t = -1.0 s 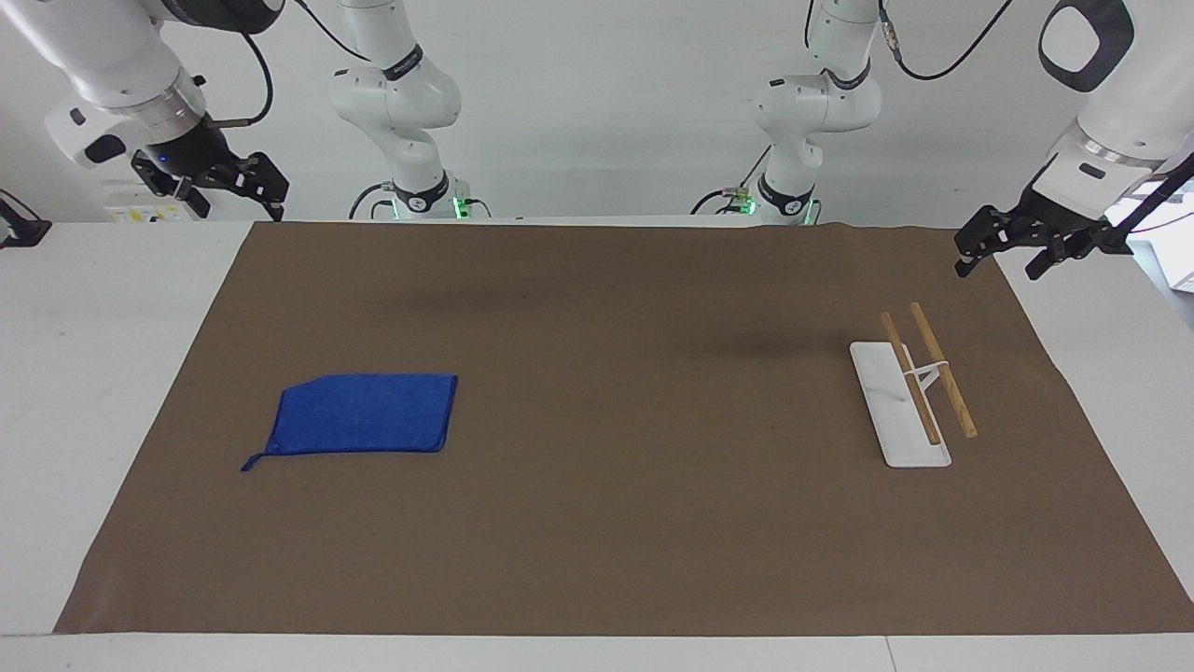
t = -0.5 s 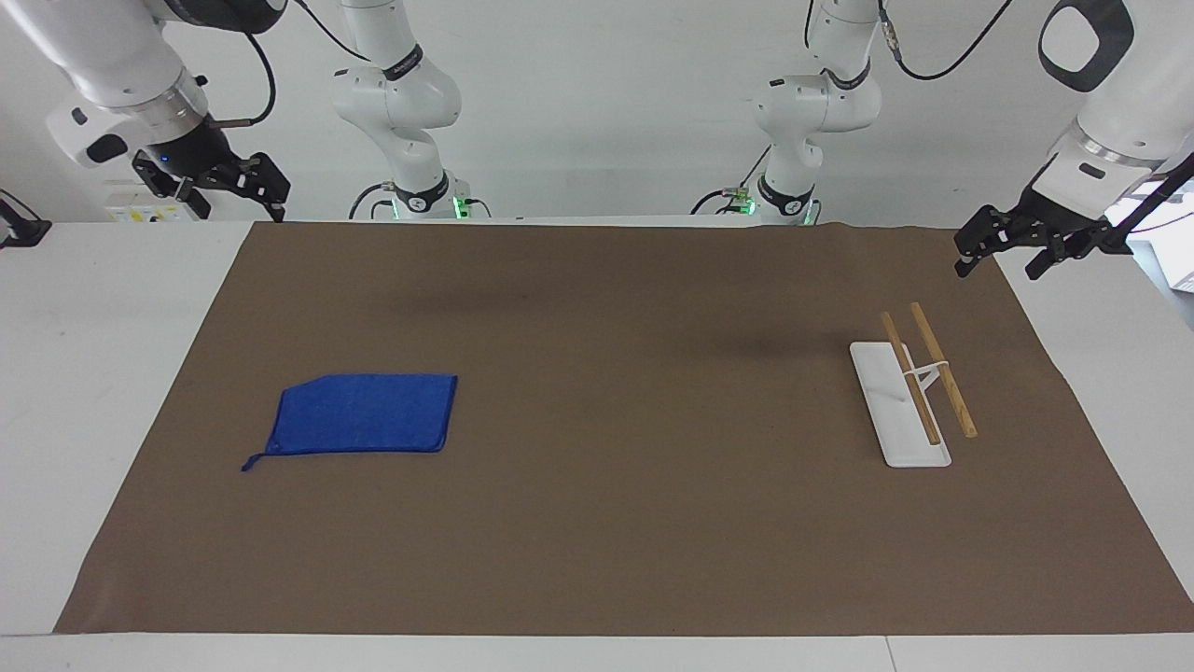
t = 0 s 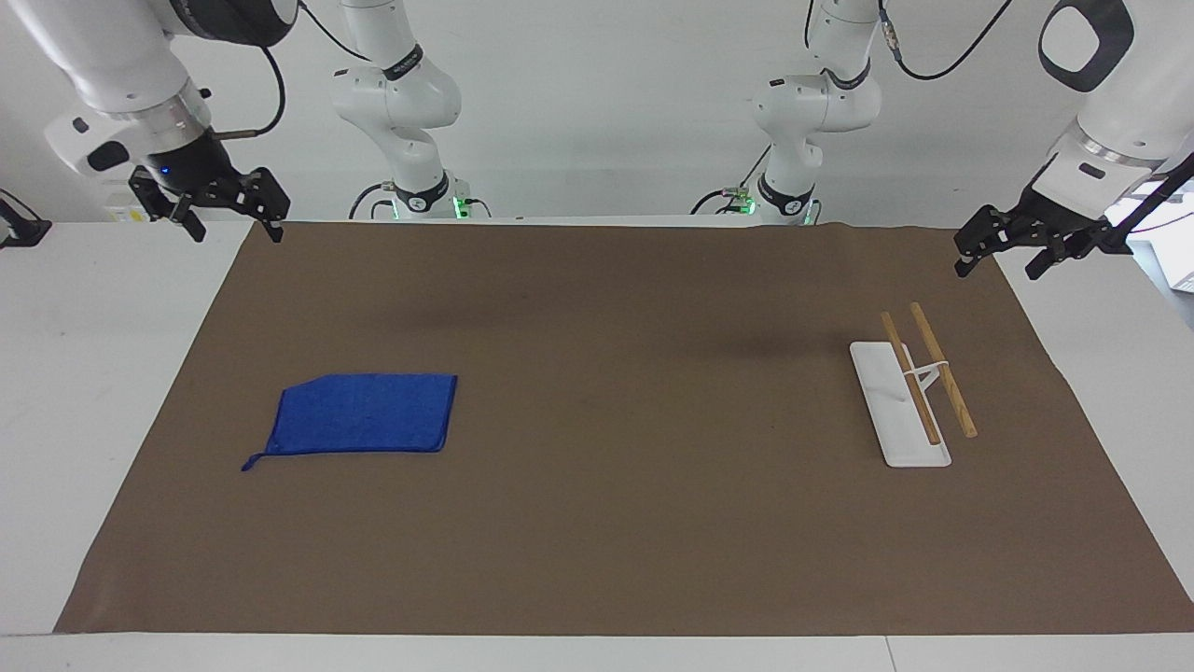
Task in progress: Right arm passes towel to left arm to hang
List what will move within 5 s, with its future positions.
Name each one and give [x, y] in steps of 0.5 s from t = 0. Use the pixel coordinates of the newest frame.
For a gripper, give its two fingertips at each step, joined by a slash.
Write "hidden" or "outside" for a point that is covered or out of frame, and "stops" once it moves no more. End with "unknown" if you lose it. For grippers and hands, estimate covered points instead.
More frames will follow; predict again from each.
blue towel: [364, 413] [364, 413] [364, 413] [364, 413] [367, 413] [381, 408] [436, 381] [599, 331] [682, 313] [704, 306] [712, 302]
robot's left gripper: [965, 272]/[1030, 274] [965, 272]/[1030, 274] [965, 272]/[1030, 274] [965, 272]/[1030, 274] [965, 272]/[1030, 274] [965, 272]/[1030, 274] [962, 271]/[1028, 273] [918, 275]/[984, 277] [837, 327]/[872, 300] [799, 329]/[817, 292] [784, 327]/[802, 289]
robot's right gripper: [202, 239]/[274, 240] [294, 350]/[353, 345] [331, 394]/[379, 389] [343, 398]/[383, 393] [351, 403]/[380, 400] [375, 396]/[380, 396] [424, 355]/[430, 354] [587, 311]/[591, 312] [685, 290]/[689, 292] [707, 281]/[710, 283] [703, 284]/[707, 286]

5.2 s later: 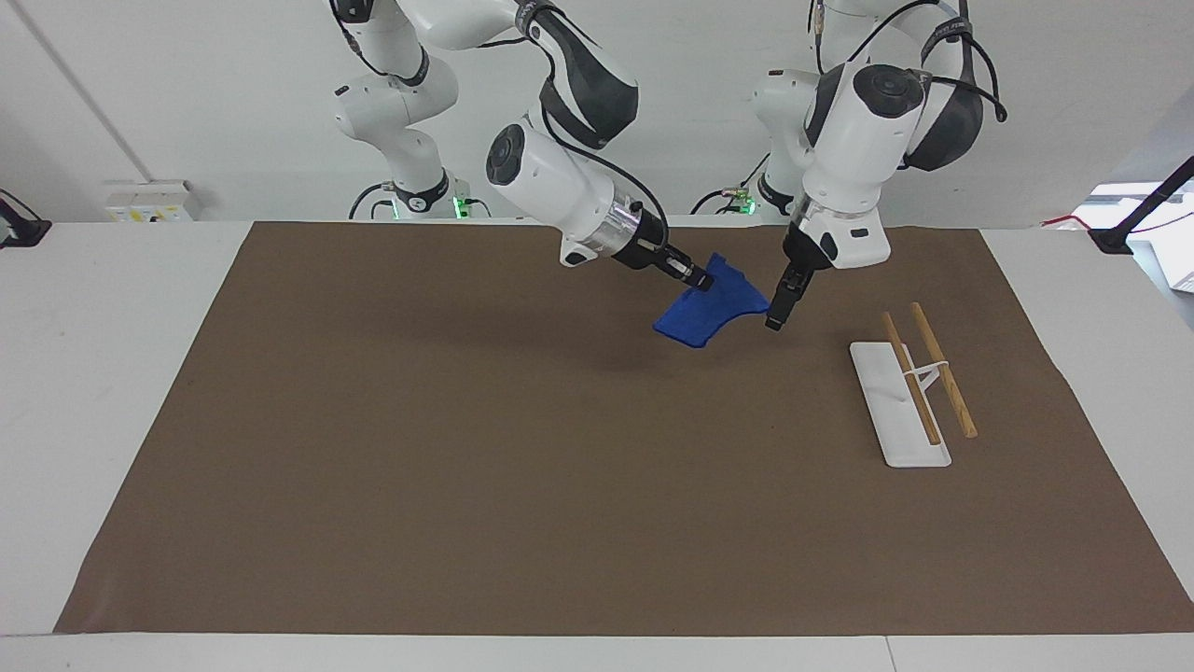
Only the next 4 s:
blue towel: [711, 302] [709, 302] [709, 302] [712, 307] [740, 359] [839, 368] [960, 375] [934, 383] [916, 390]
robot's left gripper: [774, 327]/[793, 289] [758, 325]/[771, 301] [763, 315]/[764, 314] [763, 315]/[764, 314] [765, 315]/[765, 314] [886, 295]/[887, 294] [1057, 339]/[1057, 338] [1022, 349]/[1023, 347] [1025, 342]/[1045, 321]
robot's right gripper: [703, 284]/[706, 286] [703, 284]/[706, 286] [703, 284]/[706, 286] [702, 284]/[707, 287] [652, 298]/[693, 307] [446, 344]/[507, 343] [261, 248]/[335, 250] [220, 211]/[296, 214] [233, 204]/[308, 207]

